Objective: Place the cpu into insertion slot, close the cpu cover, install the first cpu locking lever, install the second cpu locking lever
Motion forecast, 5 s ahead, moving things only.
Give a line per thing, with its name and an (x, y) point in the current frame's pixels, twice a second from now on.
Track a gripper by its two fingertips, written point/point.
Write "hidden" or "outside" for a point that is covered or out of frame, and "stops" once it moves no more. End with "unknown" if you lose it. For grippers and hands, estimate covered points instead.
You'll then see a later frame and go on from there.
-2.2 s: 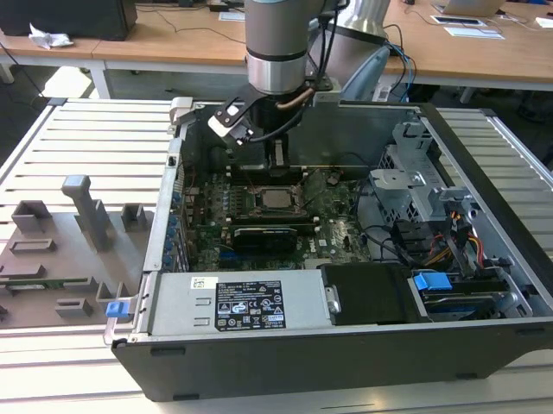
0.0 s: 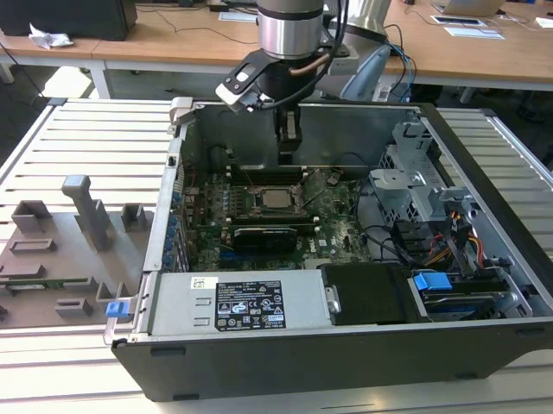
gripper: (285, 164)/(285, 164) (301, 164)/(301, 164) (319, 164)/(319, 164) (335, 164)/(335, 164) (337, 170)/(337, 170) (343, 172)/(343, 172) (341, 175)/(341, 175) (339, 180)/(339, 180) (339, 181)/(339, 180) (339, 183)/(338, 183) (338, 186)/(338, 186)

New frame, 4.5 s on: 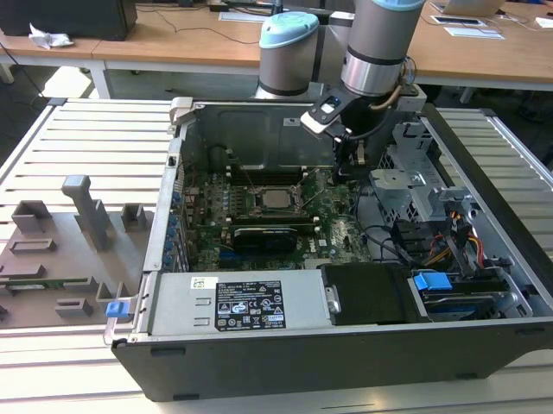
metal CPU locking lever: (312, 199) (312, 199) (312, 199) (311, 199) (308, 198) (306, 197) (305, 196) (304, 195) (301, 194) (299, 194) (296, 193)
gripper: (339, 183)/(338, 183) (338, 186)/(338, 186) (332, 186)/(332, 186) (325, 186)/(325, 186) (322, 186)/(322, 186) (320, 186)/(320, 186) (319, 186)/(319, 186) (318, 186)/(318, 186) (314, 186)/(314, 186) (310, 186)/(310, 186) (306, 186)/(306, 186)

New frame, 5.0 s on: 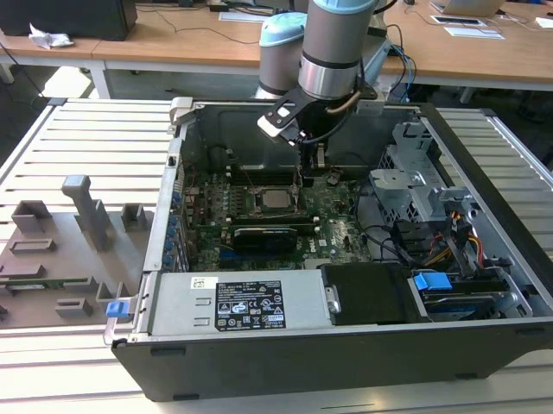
metal CPU locking lever: (296, 193) (294, 193) (292, 193) (289, 193) (288, 194) (287, 195) (285, 195) (284, 196) (283, 198) stops
gripper: (306, 186)/(306, 186) (302, 186)/(302, 186) (298, 187)/(298, 187) (292, 189)/(292, 188) (289, 189)/(289, 189) (285, 190)/(285, 190) (282, 190)/(282, 190) (279, 191)/(279, 191) (277, 191)/(277, 191) (274, 193)/(274, 193) (271, 195)/(271, 195)

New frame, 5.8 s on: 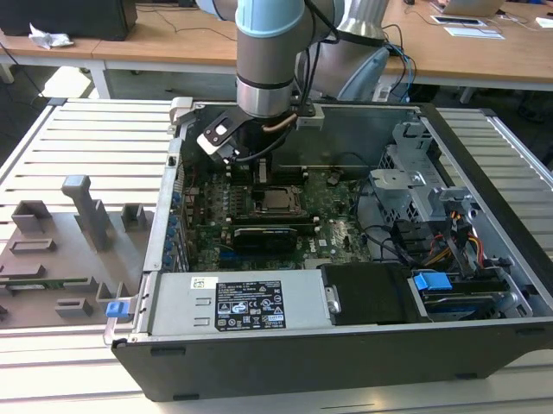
gripper: (259, 198)/(259, 198) (258, 200)/(258, 199) (260, 200)/(260, 200) (266, 200)/(266, 200) (282, 199)/(282, 199) (283, 190)/(283, 190) (284, 182)/(284, 182) (284, 178)/(284, 177) stops

